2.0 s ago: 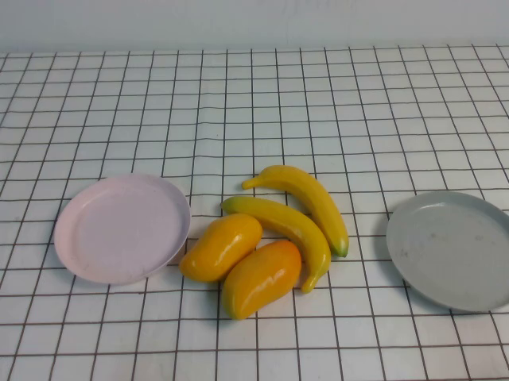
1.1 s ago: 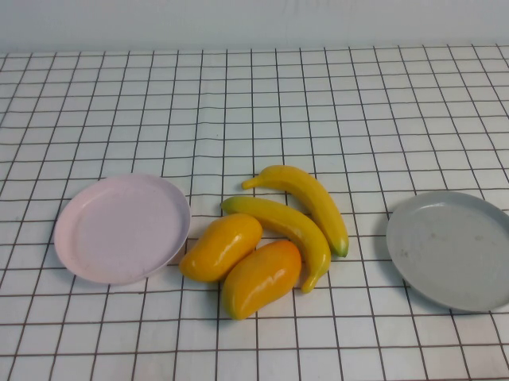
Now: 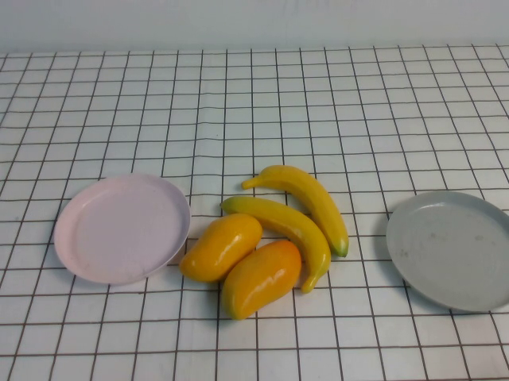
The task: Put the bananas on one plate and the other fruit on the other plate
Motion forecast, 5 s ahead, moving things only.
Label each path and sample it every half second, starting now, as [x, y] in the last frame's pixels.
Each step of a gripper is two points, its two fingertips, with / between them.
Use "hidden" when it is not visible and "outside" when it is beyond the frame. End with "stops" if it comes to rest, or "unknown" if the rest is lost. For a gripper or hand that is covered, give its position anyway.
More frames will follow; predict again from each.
small yellow mango: [222, 247] [222, 247] [222, 247] [222, 247] [222, 247] [201, 241] [150, 227] [99, 213] [107, 210] [115, 208] [116, 207]
robot's left gripper: outside outside outside [112, 229]/[147, 246] [196, 227]/[234, 259] [207, 226]/[242, 256] [203, 201]/[232, 225] [85, 210]/[124, 222] [83, 200]/[130, 214] [208, 219]/[249, 253] [253, 248]/[290, 285]

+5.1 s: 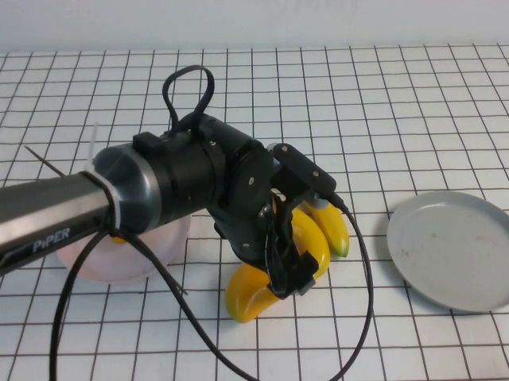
small yellow mango: [116, 207] [116, 207] [116, 207] hidden [104, 207] [92, 206] stops
large orange mango: [264, 280] [261, 278] [206, 248] [134, 219] [140, 226] [123, 223] [127, 223] [146, 228] stops
robot's left gripper: [257, 248]/[293, 285] [253, 274]/[287, 311] [197, 213]/[234, 236] [126, 212]/[163, 231] [131, 215]/[165, 237] [113, 210]/[149, 234] [105, 195]/[144, 218] [70, 158]/[72, 159] [29, 213]/[30, 213] outside outside

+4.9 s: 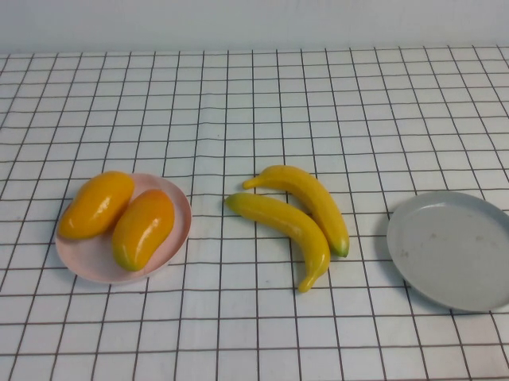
robot's right gripper: outside outside outside outside outside outside outside outside [442, 226]/[442, 226] [336, 215]/[359, 189] [277, 235]/[299, 212]

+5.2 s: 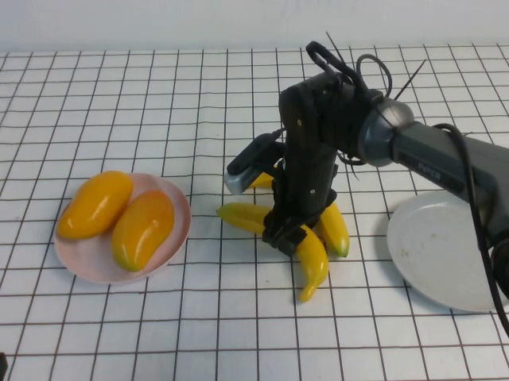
yellow banana: [285, 237] [385, 200] [470, 201] [474, 221] [463, 240] [456, 245] [456, 245] [452, 247] stops
yellow banana: [309, 199] [309, 199] [309, 199] [309, 199] [309, 199] [312, 194] [446, 184] [477, 210] [476, 231] stops
robot's right gripper: [285, 248]/[303, 227] [325, 173]/[347, 158] [505, 235]/outside [476, 221]/outside [344, 194]/[371, 172] [312, 208]/[331, 195] [437, 186]/[462, 176] [492, 237]/outside [489, 226]/outside [507, 158]/[507, 158] outside

